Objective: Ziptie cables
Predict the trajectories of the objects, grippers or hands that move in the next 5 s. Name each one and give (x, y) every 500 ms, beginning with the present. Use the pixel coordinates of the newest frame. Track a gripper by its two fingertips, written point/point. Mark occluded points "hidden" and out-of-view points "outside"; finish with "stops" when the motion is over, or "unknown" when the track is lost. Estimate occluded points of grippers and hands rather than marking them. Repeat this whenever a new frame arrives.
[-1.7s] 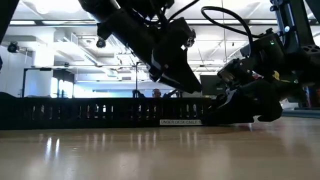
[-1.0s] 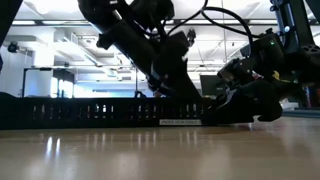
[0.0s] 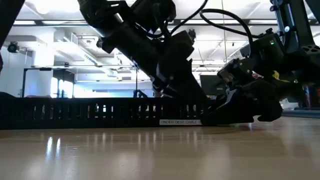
left gripper: (210, 107)/(212, 104) (210, 107)/(212, 104) (211, 107)/(213, 104) (212, 105)/(215, 102) (215, 104)/(217, 101) (215, 104)/(217, 101) (214, 104)/(216, 101) (214, 105)/(216, 102) (214, 103)/(216, 100) (213, 101)/(215, 98) (212, 98)/(214, 94)

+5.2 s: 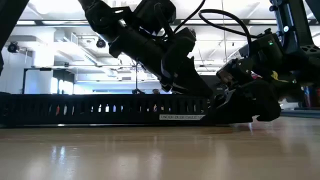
black slotted cable tray: (104, 109) (104, 111) (105, 112) (105, 114) (107, 113) (115, 113) (124, 113) (136, 110) (155, 102) (167, 101) (171, 109)
black cable bundle with white label: hidden hidden hidden (236, 120) (239, 120) (253, 120) (267, 120) (276, 113) (279, 95) (286, 93) (298, 115)
left gripper: (211, 96)/(214, 93) (211, 91)/(214, 87) (179, 64)/(182, 57) (151, 51)/(153, 42) (142, 87)/(146, 82) (152, 96)/(156, 92) (163, 105)/(167, 101) (175, 106)/(179, 102) (189, 97)/(194, 92) (188, 78)/(192, 72) (162, 47)/(163, 38)
right gripper: (199, 121)/(207, 113) (200, 122)/(207, 113) (218, 98)/(223, 92) (233, 74)/(235, 70) (236, 56)/(238, 52) (239, 69)/(243, 57) (243, 81)/(248, 63) (249, 88)/(255, 67) (258, 87)/(263, 72) (260, 77)/(265, 66) (252, 50)/(256, 43)

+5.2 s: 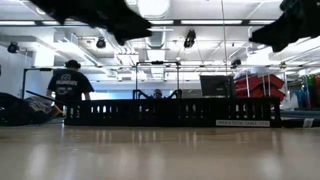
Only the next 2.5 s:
left gripper: (151, 35)/(152, 24) (110, 38)/(111, 32) (84, 43)/(86, 40) (82, 51)/(83, 48) (83, 59)/(85, 57) (84, 67)/(86, 64)
right gripper: (249, 40)/(252, 33) (251, 46)/(253, 42) (252, 50)/(253, 48) (251, 53)/(252, 51) stops

